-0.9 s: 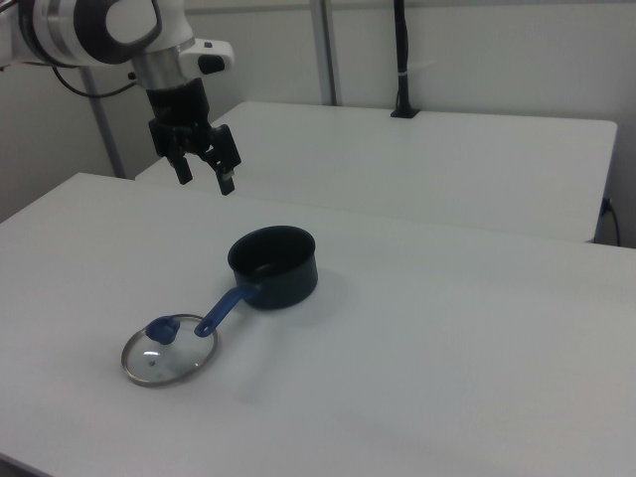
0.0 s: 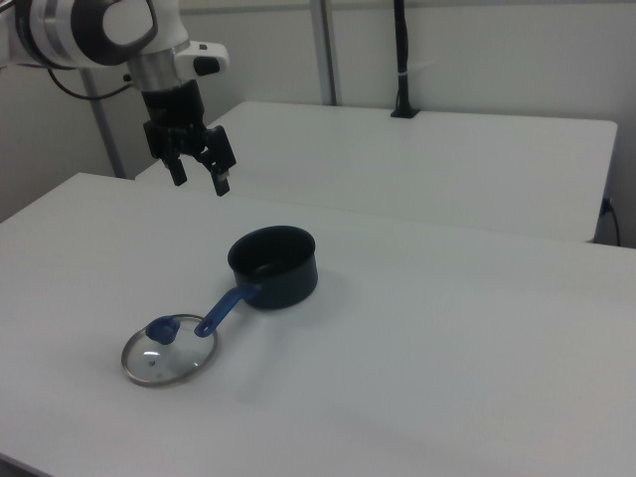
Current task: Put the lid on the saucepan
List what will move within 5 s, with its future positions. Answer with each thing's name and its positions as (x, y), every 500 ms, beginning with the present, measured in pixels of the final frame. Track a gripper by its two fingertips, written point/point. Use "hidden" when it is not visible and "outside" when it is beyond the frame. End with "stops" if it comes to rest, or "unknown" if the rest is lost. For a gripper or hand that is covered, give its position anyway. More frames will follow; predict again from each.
glass lid with blue knob: (170, 349) (170, 349) (170, 349) (170, 349) (170, 349) (156, 335) (138, 316) (120, 297) (171, 276) (229, 256) (263, 245)
gripper: (223, 193)/(184, 184) (216, 217)/(165, 217) (184, 291)/(136, 290) (174, 327)/(140, 317) (176, 333)/(144, 321) (179, 339)/(152, 327) (176, 339)/(154, 330) (131, 291)/(106, 286) (177, 215)/(154, 207) (258, 219)/(237, 209) (279, 240)/(261, 229)

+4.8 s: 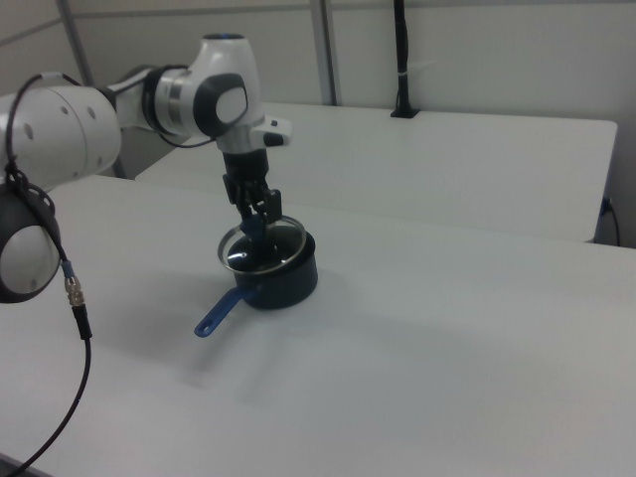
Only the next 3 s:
gripper: (270, 238)/(252, 228) (279, 239)/(262, 228) (278, 242)/(260, 231) (277, 238)/(252, 223) (243, 193)/(218, 177) (200, 188)/(165, 173) (216, 186)/(174, 176)

